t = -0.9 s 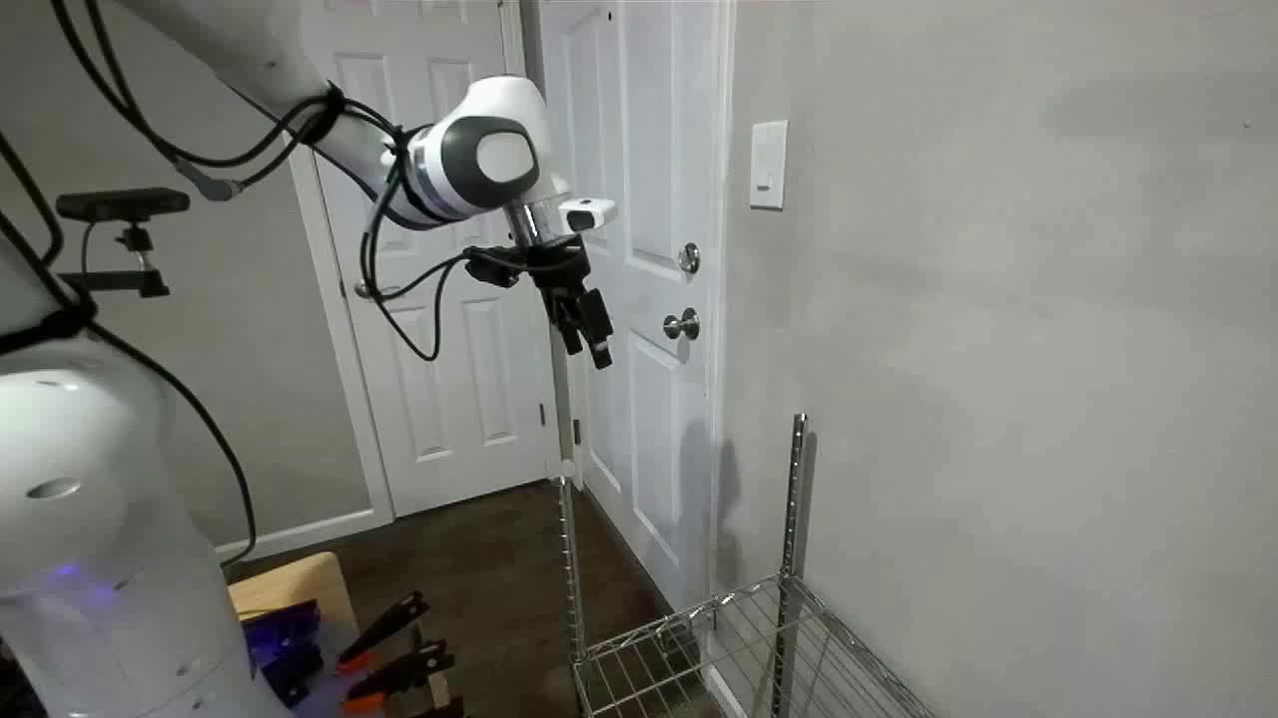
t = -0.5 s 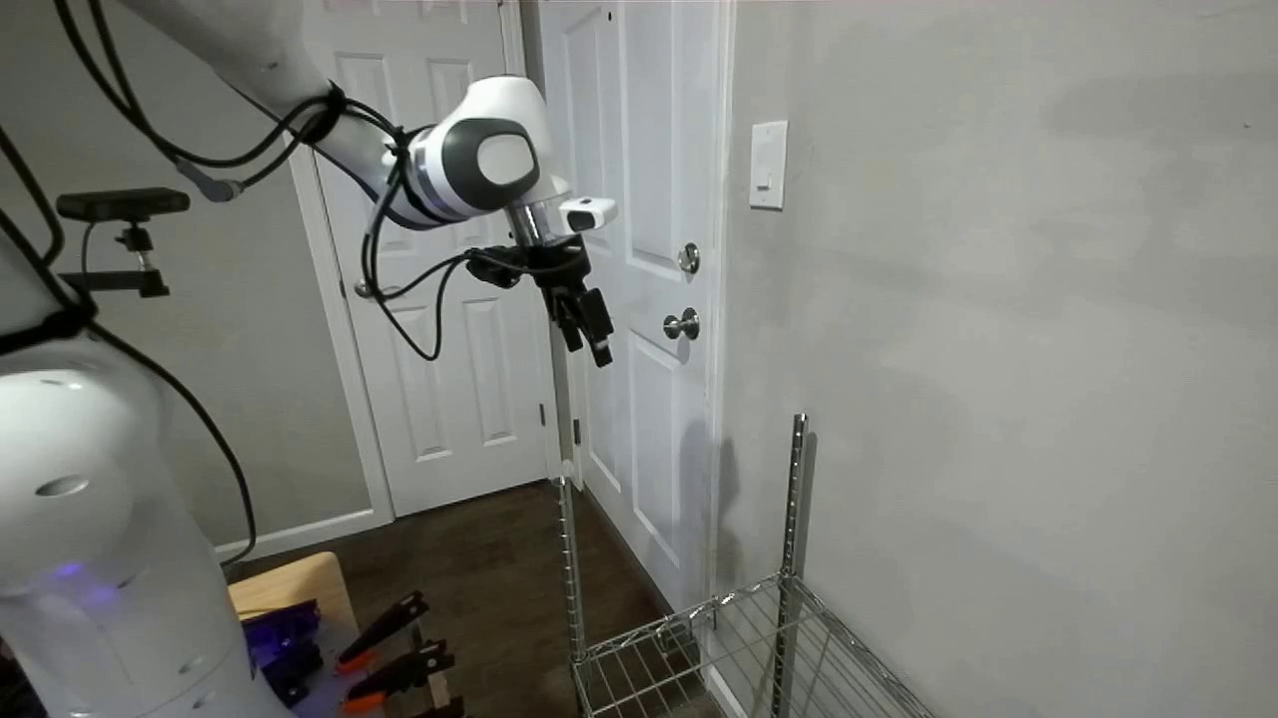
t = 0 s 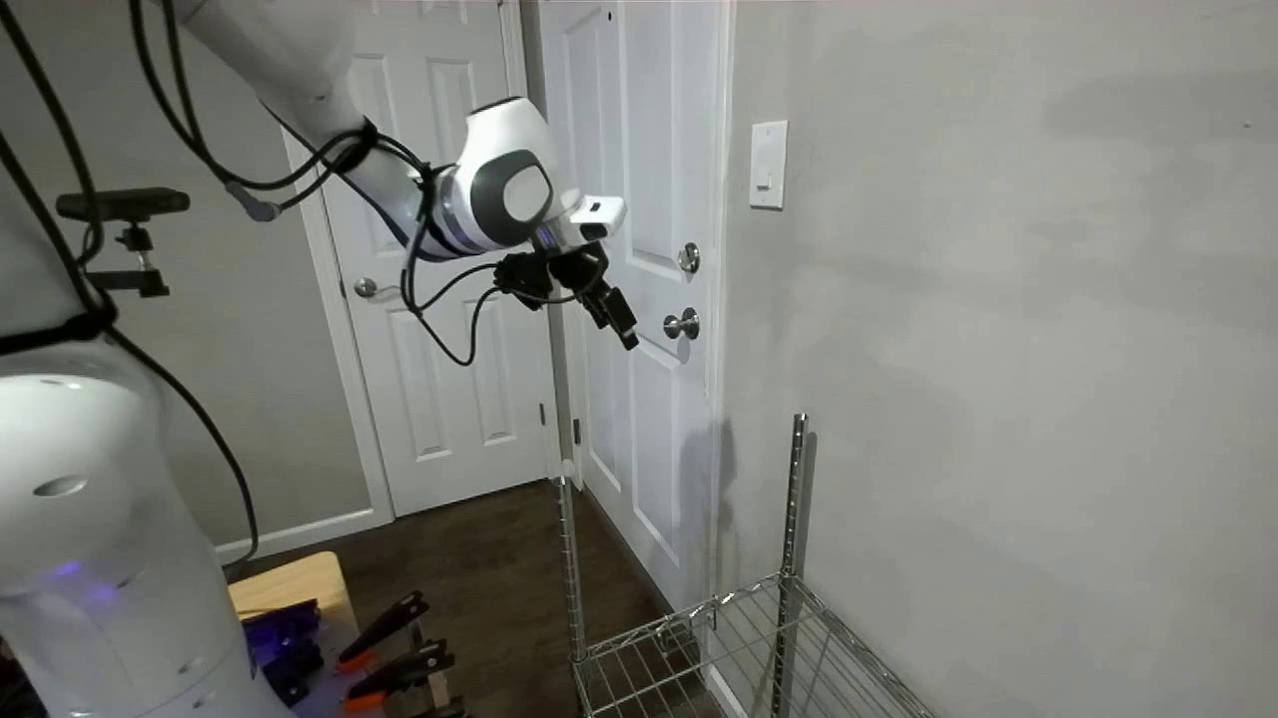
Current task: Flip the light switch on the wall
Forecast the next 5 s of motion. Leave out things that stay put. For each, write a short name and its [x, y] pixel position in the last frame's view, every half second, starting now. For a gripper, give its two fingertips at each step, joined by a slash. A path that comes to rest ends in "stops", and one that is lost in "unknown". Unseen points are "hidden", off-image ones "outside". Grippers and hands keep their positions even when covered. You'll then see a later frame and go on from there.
black robot gripper: [633, 347]/[603, 325] [687, 261]/[676, 254] [694, 238]/[687, 233] [698, 219]/[693, 216] [700, 203]/[697, 201] [699, 194]/[697, 192] [721, 187]/[719, 185] [744, 180]/[741, 178] [749, 184]/[747, 182] [765, 175]/[761, 174] [765, 175]/[762, 174]

